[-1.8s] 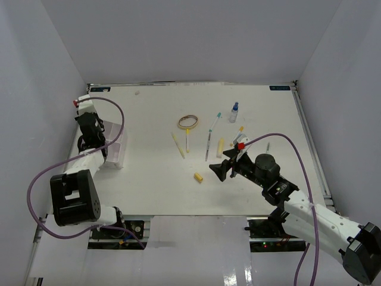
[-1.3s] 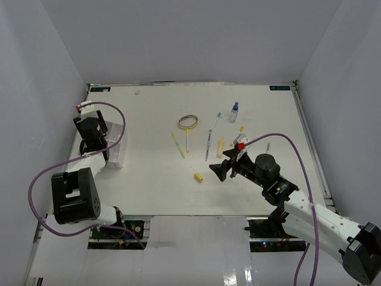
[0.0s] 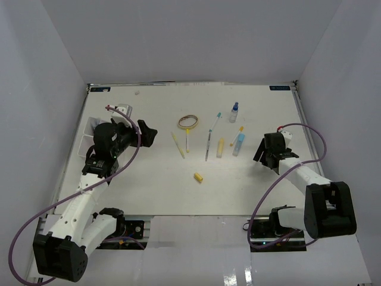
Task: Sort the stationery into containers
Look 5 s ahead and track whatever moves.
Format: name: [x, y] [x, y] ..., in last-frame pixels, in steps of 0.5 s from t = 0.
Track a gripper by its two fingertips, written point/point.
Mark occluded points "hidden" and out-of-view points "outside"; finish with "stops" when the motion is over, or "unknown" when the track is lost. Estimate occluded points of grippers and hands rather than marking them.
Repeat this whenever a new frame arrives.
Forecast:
green and clear pen: hidden hidden [233, 141] [209, 148] [200, 147] [191, 143] [124, 128] hidden hidden hidden hidden
robot's left gripper: [139, 127]/[156, 130] [142, 128]/[159, 132] [165, 131]/[177, 133] [193, 139]/[205, 139] [199, 136]/[202, 136] [189, 129]/[191, 129] [108, 120]/[110, 119] [71, 130]/[72, 128] [69, 142]/[76, 135] [74, 135]/[91, 122] [124, 123]/[142, 121]
robot's right gripper: [259, 158]/[274, 164] [264, 160]/[268, 161] [246, 153]/[247, 153] [205, 154]/[206, 153] [201, 150]/[202, 150] [195, 156]/[210, 143] [204, 163]/[219, 152] [209, 164]/[223, 153] [209, 164]/[224, 154] [207, 157]/[224, 149] [201, 153]/[215, 150]

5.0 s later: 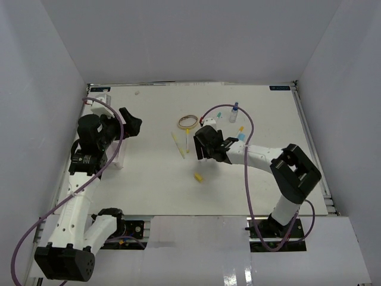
dark blue and clear pen: [208, 147] hidden hidden hidden [193, 154] [191, 152] [184, 149] [152, 135] hidden hidden hidden
robot's left gripper: [122, 122]/[140, 120] [137, 136]/[154, 136] [142, 138]/[157, 138] [152, 142]/[164, 138] [173, 145]/[186, 140] [188, 142]/[192, 141] [186, 138]/[187, 137] [133, 121]/[134, 120] [71, 126]/[73, 124] [71, 140]/[72, 139] [67, 146]/[80, 130]
robot's right gripper: [201, 153]/[215, 149] [204, 152]/[213, 151] [208, 152]/[209, 152] [210, 162]/[212, 162] [195, 157]/[196, 156] [192, 158]/[193, 157] [188, 163]/[201, 152] [194, 165]/[209, 153] [201, 170]/[216, 159] stops

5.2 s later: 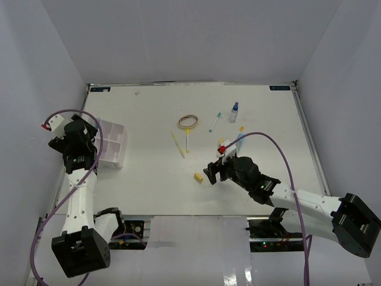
slim yellow pen: [178, 145] [178, 145] [178, 145] [178, 146] [175, 147] [168, 148] hidden hidden hidden hidden hidden
robot's left gripper: [68, 143]/[83, 126] [124, 123]/[141, 115] [161, 135]/[175, 129] [166, 137]/[178, 133] [169, 137]/[171, 136] [160, 133]/[161, 133] [96, 116]/[97, 115] [58, 127]/[59, 126] [63, 131]/[64, 130] [62, 143]/[73, 130] [67, 118]/[86, 104]
robot's right gripper: [204, 169]/[218, 158] [207, 168]/[222, 159] [214, 172]/[230, 164] [215, 174]/[231, 165] [215, 173]/[231, 165] [215, 173]/[231, 165] [215, 173]/[231, 165] [215, 173]/[230, 165] [215, 173]/[230, 165] [214, 174]/[230, 165] [218, 170]/[235, 163]

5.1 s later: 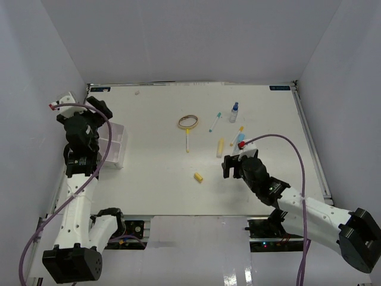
clear spray bottle with blue cap: [234, 113] [234, 113] [234, 113] [234, 113] [234, 113] [234, 113] hidden hidden [211, 117] [199, 137] [188, 154]
robot's left gripper: [84, 111]/[103, 101] [139, 130]/[156, 127] [141, 137]/[157, 134] [141, 138]/[157, 135] [141, 138]/[157, 135] [141, 138]/[157, 135] [142, 139]/[157, 135] [142, 139]/[158, 136] [155, 135]/[168, 138] [171, 135]/[178, 146] [186, 140]/[192, 151]
robot's right gripper: [223, 163]/[241, 159] [232, 144]/[252, 146] [233, 147]/[251, 151] [232, 139]/[249, 141] [230, 112]/[247, 112] [226, 110]/[242, 108] [228, 111]/[240, 110] [229, 111]/[235, 110] [204, 120]/[208, 115] [186, 155]/[186, 148] [184, 157]/[184, 150]

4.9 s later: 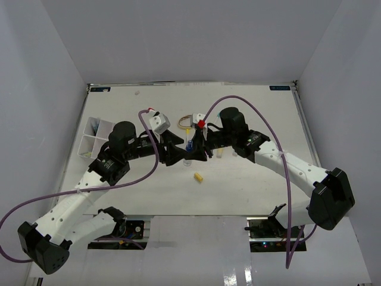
robot's left gripper: [184, 141]/[190, 152] [190, 139]/[193, 144] [193, 142]/[196, 146] [194, 143]/[196, 146] [192, 143]/[194, 146] [178, 131]/[181, 133] [116, 107]/[120, 106] [92, 116]/[96, 114] [95, 123]/[98, 121] [96, 126]/[102, 123] [89, 118]/[107, 109]
robot's right gripper: [184, 157]/[184, 150] [184, 158]/[184, 151] [184, 158]/[184, 151] [185, 159]/[184, 152] [185, 165]/[186, 147] [195, 168]/[199, 151] [202, 169]/[210, 152] [203, 170]/[211, 152] [203, 170]/[211, 153] [203, 170]/[211, 153] [199, 150]/[213, 137]

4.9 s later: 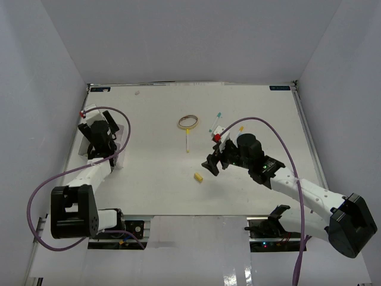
tan tape roll: [188, 122] [188, 122] [188, 122] [190, 122] [193, 122] [198, 124] [202, 128] [205, 131] [193, 129] hidden [110, 142]
white marker with yellow cap: [188, 141] [188, 141] [188, 141] [188, 141] [188, 144] [188, 149] stops
robot's left gripper: [91, 127]/[107, 119] [106, 108]/[126, 104] [121, 114]/[141, 112] [126, 115]/[145, 114] [129, 116]/[147, 115] [152, 124]/[167, 123] [186, 133]/[199, 133] [201, 136]/[207, 136] [194, 135]/[198, 135] [143, 124]/[148, 123] [107, 140]/[112, 139]
robot's right gripper: [202, 163]/[212, 148] [192, 122]/[207, 115] [195, 115]/[206, 112] [194, 121]/[203, 118] [200, 119]/[201, 119] [206, 117]/[208, 117] [208, 124]/[209, 124] [211, 130]/[212, 130] [206, 131]/[220, 131] [214, 144]/[230, 140] [217, 153]/[234, 148]

